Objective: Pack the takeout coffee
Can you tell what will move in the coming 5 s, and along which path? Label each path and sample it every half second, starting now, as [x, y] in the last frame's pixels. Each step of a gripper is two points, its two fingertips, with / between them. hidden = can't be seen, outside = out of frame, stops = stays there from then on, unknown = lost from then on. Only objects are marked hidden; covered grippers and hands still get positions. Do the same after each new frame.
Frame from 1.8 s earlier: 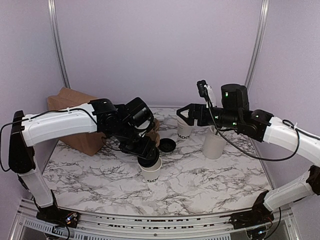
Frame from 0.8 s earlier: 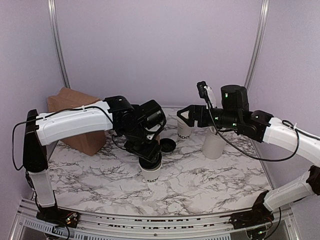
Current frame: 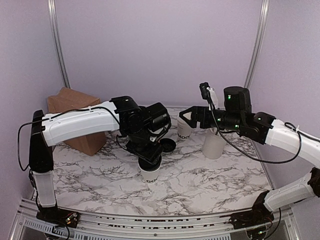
robot's left gripper: [141, 155]/[156, 163] [141, 153]/[156, 162] [141, 155]/[155, 164] [142, 155]/[156, 163] [140, 154]/[154, 163] [140, 154]/[154, 164] [140, 156]/[154, 165] [140, 157]/[154, 167] [139, 156]/[156, 168] [138, 149]/[158, 162] [118, 146]/[139, 150]
robot's right gripper: [180, 114]/[194, 114] [181, 113]/[195, 113] [181, 114]/[195, 114] [181, 115]/[195, 114] [182, 115]/[195, 114] [182, 116]/[196, 115] [182, 116]/[196, 116] [182, 116]/[196, 116] [182, 116]/[196, 116] [179, 120]/[195, 119] [167, 137]/[185, 133]

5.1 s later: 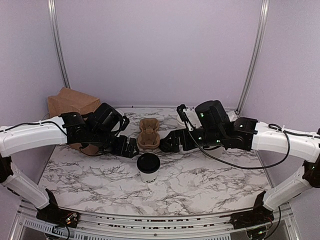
robot's left gripper: [118, 150]/[138, 152] [125, 150]/[143, 150] [130, 155]/[146, 156] [129, 157]/[146, 158] [130, 157]/[147, 159] [131, 158]/[148, 159] [131, 158]/[148, 159] [132, 159]/[149, 160] [132, 159]/[149, 161] [125, 153]/[142, 152] [125, 161]/[142, 159]
robot's right gripper: [163, 142]/[182, 138] [159, 160]/[176, 158] [160, 161]/[176, 161] [160, 160]/[175, 160] [158, 161]/[173, 162] [158, 162]/[172, 164] [158, 162]/[172, 163] [153, 153]/[168, 153] [153, 159]/[167, 159] stops

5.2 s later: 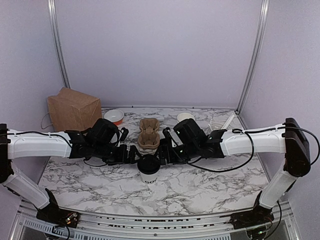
robot's left gripper: [125, 160]/[142, 159] [122, 161]/[138, 159] [124, 164]/[140, 161] [125, 162]/[142, 161] [123, 157]/[141, 157] [126, 157]/[143, 158] [129, 161]/[146, 162] [130, 161]/[147, 162] [130, 161]/[147, 163] [131, 153]/[149, 153] [130, 152]/[146, 152]
robot's right gripper: [152, 160]/[167, 160] [152, 160]/[166, 160] [152, 160]/[166, 160] [153, 160]/[167, 160] [154, 160]/[168, 160] [154, 154]/[169, 154] [152, 170]/[167, 163] [152, 170]/[169, 163] [156, 172]/[173, 168] [153, 165]/[169, 165] [154, 165]/[167, 169]

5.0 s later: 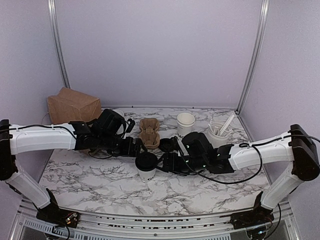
robot's left gripper: [130, 152]/[146, 152] [128, 155]/[143, 155] [128, 156]/[141, 156] [129, 157]/[142, 157] [130, 157]/[143, 157] [130, 157]/[143, 157] [131, 153]/[145, 153] [121, 144]/[134, 142] [124, 150]/[135, 149] [122, 155]/[133, 154] [121, 160]/[133, 159]
robot's right gripper: [154, 165]/[167, 169] [154, 166]/[165, 170] [154, 167]/[165, 171] [154, 165]/[164, 169] [152, 163]/[160, 167] [161, 178]/[169, 181] [156, 161]/[163, 164] [153, 156]/[161, 158] [154, 158]/[159, 159] [151, 157]/[156, 158] [151, 154]/[157, 155]

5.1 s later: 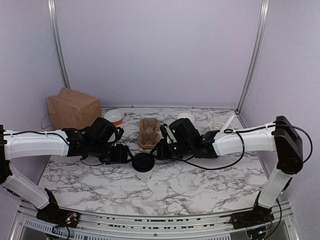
robot's left gripper: [122, 160]/[133, 159] [121, 158]/[133, 157] [123, 158]/[134, 157] [123, 159]/[134, 158] [122, 161]/[134, 160] [123, 162]/[134, 161] [123, 162]/[134, 161] [123, 162]/[135, 161] [124, 162]/[135, 161] [125, 160]/[136, 159] [125, 152]/[137, 152]
robot's right gripper: [150, 154]/[157, 155] [149, 152]/[156, 153] [155, 162]/[162, 163] [152, 162]/[159, 164] [152, 162]/[158, 164] [151, 163]/[159, 164] [154, 160]/[161, 162] [154, 164]/[161, 166] [154, 166]/[160, 167] [154, 165]/[159, 167] [155, 162]/[161, 164]

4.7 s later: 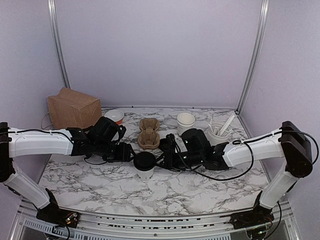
black coffee lid: [145, 161] [142, 159] [139, 157] [138, 157] [138, 157] [140, 155] [143, 153] stops
white paper coffee cup: [145, 169] [142, 166] [140, 164] [138, 164] [138, 164] [140, 162] [143, 160] stops
robot's left gripper: [124, 157]/[136, 157] [126, 150]/[138, 150] [120, 150]/[132, 149] [116, 163]/[127, 162] [118, 164]/[129, 162] [117, 163]/[128, 161] [121, 155]/[132, 154] [119, 151]/[129, 150] [121, 153]/[131, 150] [124, 154]/[133, 151] [125, 156]/[135, 153]
robot's right gripper: [154, 163]/[160, 165] [155, 159]/[161, 161] [151, 149]/[157, 151] [151, 153]/[156, 154] [151, 153]/[156, 155] [151, 154]/[156, 155] [151, 152]/[157, 153] [156, 146]/[161, 148] [156, 146]/[161, 148] [156, 148]/[160, 149] [156, 148]/[160, 150]

